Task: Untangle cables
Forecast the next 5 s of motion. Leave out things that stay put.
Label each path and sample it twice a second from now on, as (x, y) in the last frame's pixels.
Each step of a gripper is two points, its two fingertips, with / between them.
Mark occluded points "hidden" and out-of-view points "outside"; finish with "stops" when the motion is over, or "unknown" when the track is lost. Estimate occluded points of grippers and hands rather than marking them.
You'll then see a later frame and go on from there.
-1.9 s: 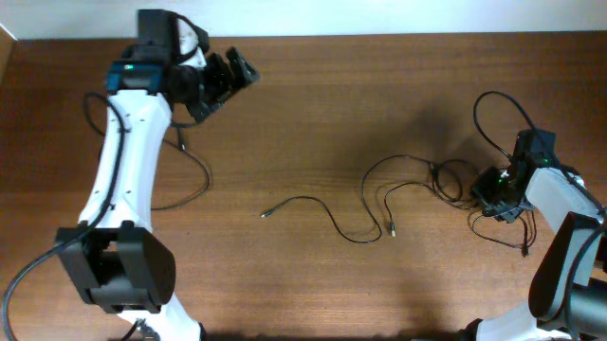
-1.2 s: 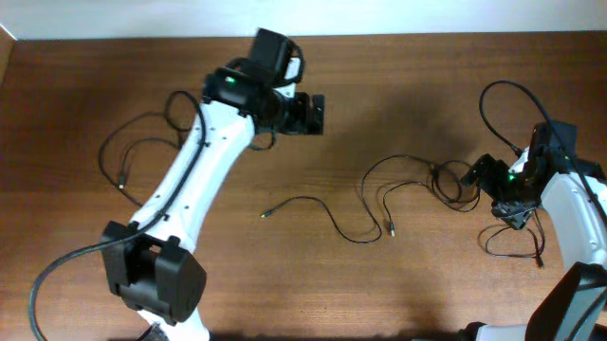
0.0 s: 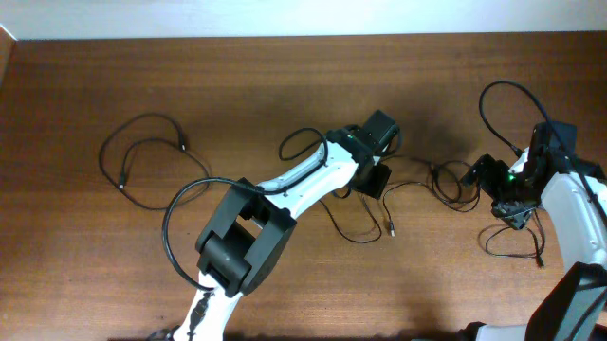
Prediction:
thin black cable: (381, 196) (371, 193) (310, 113) (299, 99) (301, 102) (298, 101) (295, 99) (214, 73) (133, 50) (116, 60) (87, 95)
thin black cable: (476, 210) (473, 210) (418, 188) (396, 181) (393, 181) (389, 186) (386, 192) (442, 200) (480, 202) (482, 209) (481, 217)
robot's left gripper: (355, 177)/(380, 187) (359, 187)/(359, 187) (256, 58)/(256, 58) (247, 32)/(247, 32) (247, 41)/(247, 41) (247, 42)/(247, 42) (248, 43)/(248, 43) outside outside outside outside
robot's right gripper: (463, 181)/(495, 212) (463, 181)/(495, 212) (463, 181)/(495, 212) (463, 181)/(495, 212) (451, 175)/(478, 209) (377, 135)/(402, 162) (355, 129)/(364, 142) (465, 163)/(465, 164) (501, 191)/(502, 191) (498, 199)/(498, 199) (494, 211)/(494, 211)

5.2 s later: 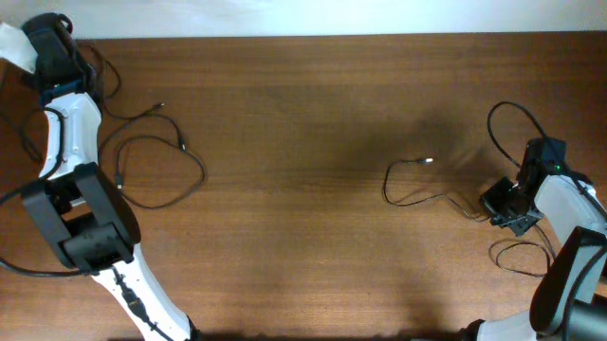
thicker black cable: (150, 159) (150, 159) (150, 159) (150, 159) (150, 159) (150, 159) (154, 160) (158, 161) (158, 161) (166, 162) (169, 163)
robot's left gripper: (27, 57)/(27, 57) (93, 143)/(119, 110) (157, 98)/(158, 97) (107, 147)/(107, 147) (107, 143)/(107, 143) (103, 130)/(103, 130) (117, 148)/(117, 148) (129, 141)/(129, 141) (97, 134)/(97, 134) (126, 146)/(126, 146) (182, 92)/(185, 90)
robot's right gripper: (491, 216)/(491, 216) (488, 214)/(490, 216) (484, 223)/(487, 226) (484, 223)/(487, 226) (483, 223)/(487, 226) (483, 222)/(487, 226) (483, 223)/(487, 226) (483, 222)/(487, 226) (483, 222)/(487, 226) (483, 221)/(487, 226) (440, 192)/(440, 192)

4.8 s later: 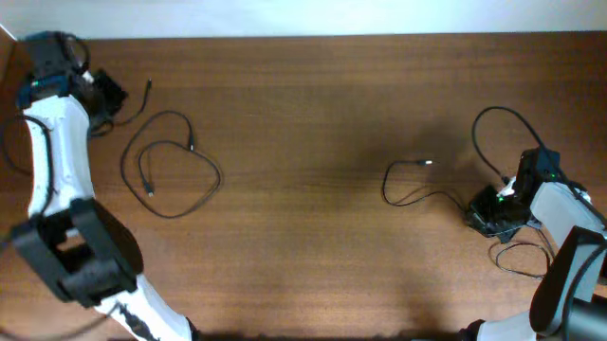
thin black cable: (481, 221) (481, 221) (481, 222) (469, 213) (455, 202) (448, 207) (377, 197) (301, 189) (295, 192) stops
robot's left gripper: (117, 108)/(118, 107) (195, 104)/(238, 86) (195, 105)/(238, 86) (195, 105)/(238, 86) (195, 105)/(238, 86) (195, 105)/(238, 86) (195, 105)/(238, 86) (195, 105)/(238, 86) (195, 105)/(238, 86) (195, 105)/(238, 86) (197, 110)/(240, 91)
robot's right gripper: (465, 218)/(468, 223) (455, 210)/(460, 213) (503, 230)/(527, 269) (484, 185)/(503, 224) (434, 173)/(458, 205) (444, 188)/(444, 188) (366, 172)/(366, 172) (302, 182)/(314, 184) (395, 168)/(432, 188) (393, 175)/(431, 195) (393, 175)/(431, 195)

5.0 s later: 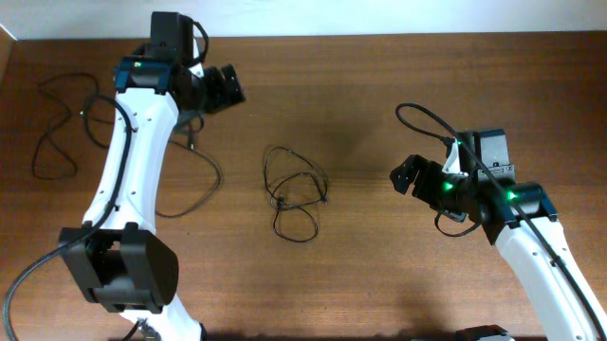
thin black cable: (295, 192) (295, 196) (298, 197) (260, 116) (244, 86) (262, 126) stops
robot's left gripper: (197, 110)/(240, 91) (251, 212)/(287, 208) (273, 201)/(291, 198) (258, 118)/(258, 118) (236, 104)/(236, 104) (197, 101)/(238, 81) (148, 193)/(199, 175) (154, 251)/(204, 233) (146, 265)/(196, 251) (163, 210)/(211, 204) (180, 206)/(230, 210)

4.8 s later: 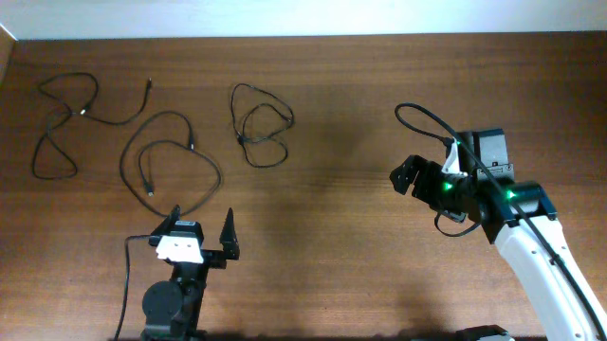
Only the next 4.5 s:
robot's right gripper: (393, 176)/(431, 196) (393, 176)/(431, 196) (398, 181)/(440, 193) (430, 203)/(479, 199) (425, 213)/(477, 204) (425, 210)/(475, 202) (437, 207)/(489, 203) (441, 204)/(492, 204) stops

